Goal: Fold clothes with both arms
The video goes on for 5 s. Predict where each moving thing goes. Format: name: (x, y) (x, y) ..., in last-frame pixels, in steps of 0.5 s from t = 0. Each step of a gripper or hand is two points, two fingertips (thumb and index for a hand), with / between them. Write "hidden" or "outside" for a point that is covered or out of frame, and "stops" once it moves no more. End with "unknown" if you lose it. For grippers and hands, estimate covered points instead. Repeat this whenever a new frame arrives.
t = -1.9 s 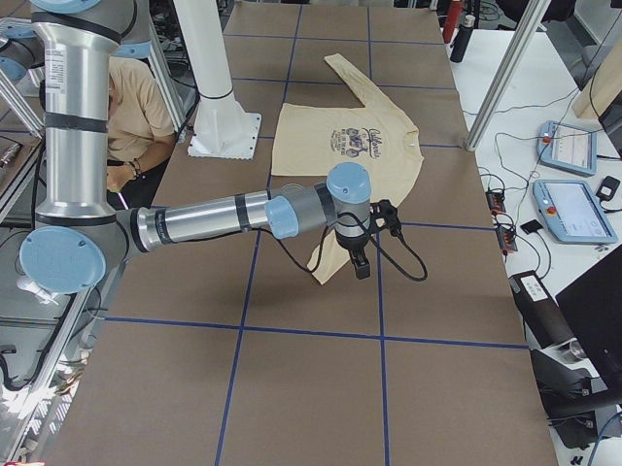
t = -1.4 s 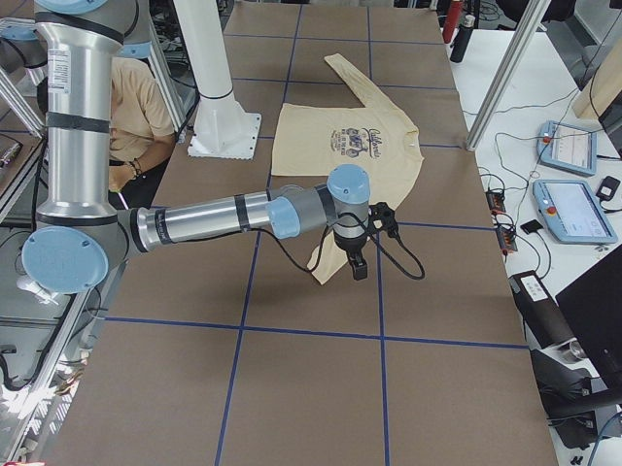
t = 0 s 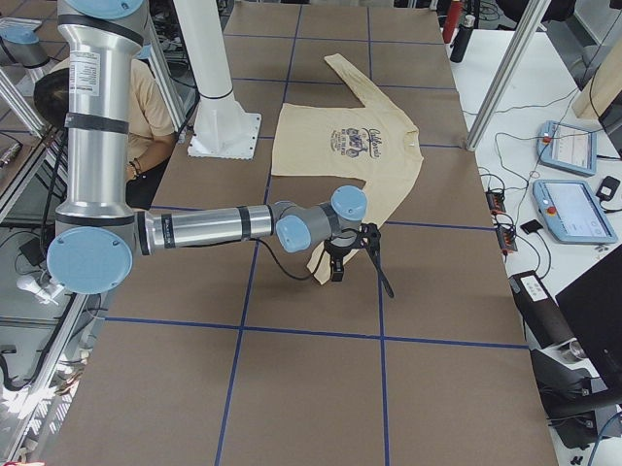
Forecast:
cream long-sleeve printed shirt: (357, 152) (357, 152) (357, 152) (357, 152) (356, 152) (356, 151) (356, 151) (354, 146) (353, 142) stops
robot's left gripper: outside outside outside outside outside outside outside outside outside outside (362, 11)/(355, 19)
robot's right gripper: (332, 251)/(334, 278) (330, 260)/(330, 285) (325, 264)/(321, 288) (320, 272)/(316, 292) (322, 276)/(321, 283) (335, 265)/(334, 265) (363, 211)/(363, 211) (387, 141)/(387, 141) (396, 94)/(396, 95) (387, 81)/(387, 84) (386, 64)/(383, 79)

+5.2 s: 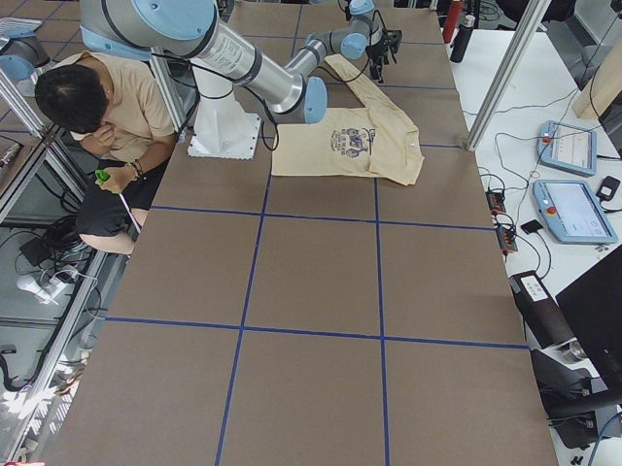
reacher stick with green handle: (122, 202) (122, 201) (122, 200) (122, 199) (120, 198) (118, 197) (117, 196) (116, 197) (113, 201) (99, 217) (82, 235)
hand on the left: (106, 128)/(113, 124) (105, 157)/(107, 157) (103, 186)/(101, 190) (103, 207)/(98, 214) (105, 208)/(100, 214) (107, 209)/(102, 215) (109, 212)/(104, 218) (113, 219)/(109, 226) (123, 240)/(121, 248) (110, 231)/(107, 241) (94, 218)/(89, 230)
hand on the right: (101, 173)/(99, 183) (101, 171)/(99, 181) (102, 169)/(100, 180) (101, 166)/(99, 178) (97, 164)/(96, 175) (94, 162)/(93, 173) (95, 160)/(93, 170) (98, 156)/(96, 166) (100, 149)/(99, 159) (98, 150)/(97, 160) (95, 152)/(95, 162)
robot's left gripper: (359, 21)/(353, 29) (346, 46)/(341, 52) (340, 53)/(337, 57) (338, 55)/(336, 57) (337, 56)/(337, 56) (351, 58)/(351, 58) (382, 66)/(382, 66) (392, 98)/(392, 98) (396, 127)/(396, 127) (395, 133)/(397, 135) (377, 110)/(383, 113)
robot's right gripper: (387, 65)/(382, 82) (385, 91)/(379, 109) (383, 103)/(377, 122) (383, 103)/(377, 122) (386, 106)/(380, 125) (386, 141)/(381, 162) (385, 194)/(385, 215) (383, 221)/(384, 244) (382, 226)/(383, 248) (381, 223)/(381, 246) (366, 190)/(360, 212)

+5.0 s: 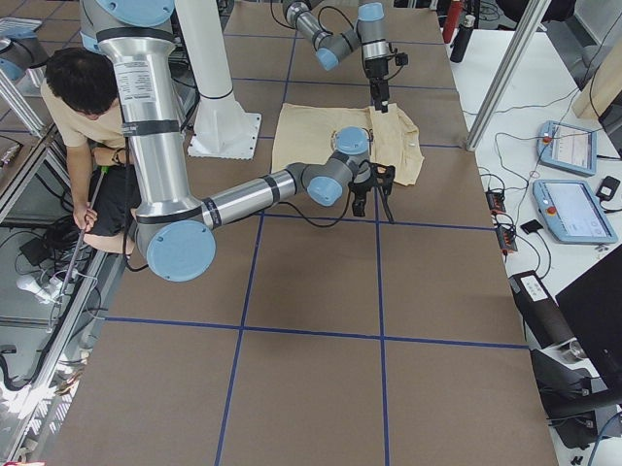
robot's left gripper: (377, 109)/(382, 111) (366, 79)/(367, 82) (365, 70)/(366, 73) (365, 70)/(366, 73) (365, 70)/(366, 73) (365, 70)/(366, 73) (360, 68)/(361, 72) (323, 76)/(327, 81) (293, 96)/(297, 102) (286, 101)/(288, 106) (285, 102)/(287, 107)
robot's right gripper: (365, 188)/(359, 210) (322, 155)/(311, 174) (288, 151)/(275, 167) (283, 159)/(270, 174) (282, 164)/(271, 177) (280, 170)/(274, 176) (276, 170)/(276, 171) stops

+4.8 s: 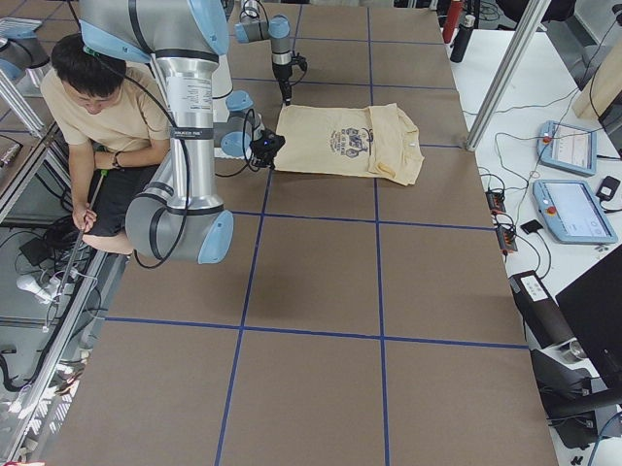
cream long-sleeve printed shirt: (349, 142) (349, 142) (349, 142) (349, 142) (346, 140) (341, 137) (341, 136) (352, 139) (362, 142) (368, 143) (369, 143)
hand on the left: (93, 218)/(88, 230) (93, 218)/(88, 230) (94, 219)/(89, 230) (95, 220)/(90, 231) (96, 221)/(91, 231) (97, 221)/(92, 232) (97, 221)/(92, 231) (98, 219)/(93, 229) (98, 216)/(93, 227) (99, 210)/(94, 220) (100, 203)/(96, 213)
hand on the right: (94, 155)/(94, 165) (94, 155)/(94, 165) (95, 156)/(95, 166) (95, 157)/(95, 167) (96, 158)/(96, 167) (96, 158)/(96, 167) (97, 158)/(97, 167) (99, 157)/(99, 166) (100, 156)/(100, 165) (103, 151)/(102, 159) (104, 145)/(104, 154)
robot's left gripper: (285, 102)/(288, 106) (284, 103)/(287, 107) (283, 103)/(285, 107) (283, 104)/(285, 107) (283, 104)/(283, 104) (279, 90)/(279, 90) (276, 75)/(276, 75) (313, 79)/(313, 79) (350, 84)/(350, 84) (369, 83)/(369, 83) (377, 91)/(377, 91)
robot's right gripper: (273, 169)/(273, 169) (273, 169)/(273, 169) (273, 168)/(273, 169) (273, 168)/(273, 168) (273, 167)/(273, 167) (270, 157)/(270, 157) (272, 149)/(272, 149) (315, 151)/(315, 152) (356, 153)/(356, 154) (378, 158)/(377, 159) (389, 166)/(389, 166)

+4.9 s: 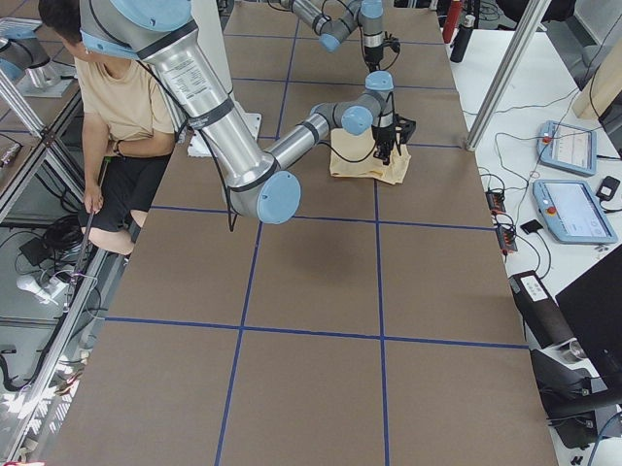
cream long-sleeve printed shirt: (369, 143) (370, 143) (370, 143) (370, 143) (370, 143) (370, 143) (370, 143) (370, 143) (365, 145) (352, 149) (339, 154)
robot's left gripper: (375, 89)/(375, 89) (385, 96)/(385, 96) (386, 102)/(386, 102) (385, 103)/(386, 103) (386, 95)/(388, 99) (377, 82)/(379, 85) (374, 73)/(376, 78) (375, 70)/(378, 74) stops
robot's right gripper: (386, 164)/(386, 164) (396, 176)/(395, 176) (398, 179)/(398, 179) (400, 175)/(398, 179) (404, 158)/(397, 170) (378, 154)/(367, 169) (360, 161)/(346, 175) (348, 165)/(336, 177) (343, 169)/(335, 177) (338, 171)/(337, 171) (304, 165)/(304, 166)

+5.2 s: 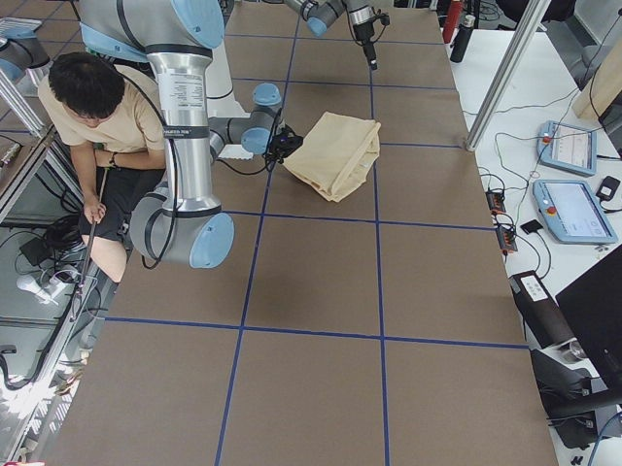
cream long-sleeve printed shirt: (334, 155) (318, 159) (301, 162) (294, 163) (294, 163) (294, 163) (294, 163) (294, 163) (294, 163) (308, 155) (326, 146)
robot's left gripper: (372, 67)/(375, 71) (357, 76)/(361, 79) (336, 93)/(342, 97) (313, 106)/(319, 112) (307, 106)/(311, 112) (297, 113)/(300, 118) (297, 115)/(300, 120) (301, 117)/(303, 122) (302, 120)/(303, 124) (317, 116)/(317, 116) (364, 114)/(364, 114)
robot's right gripper: (284, 163)/(283, 163) (233, 163)/(232, 164) (255, 155)/(242, 166) (312, 154)/(295, 170) (334, 154)/(318, 171) (340, 159)/(325, 176) stops

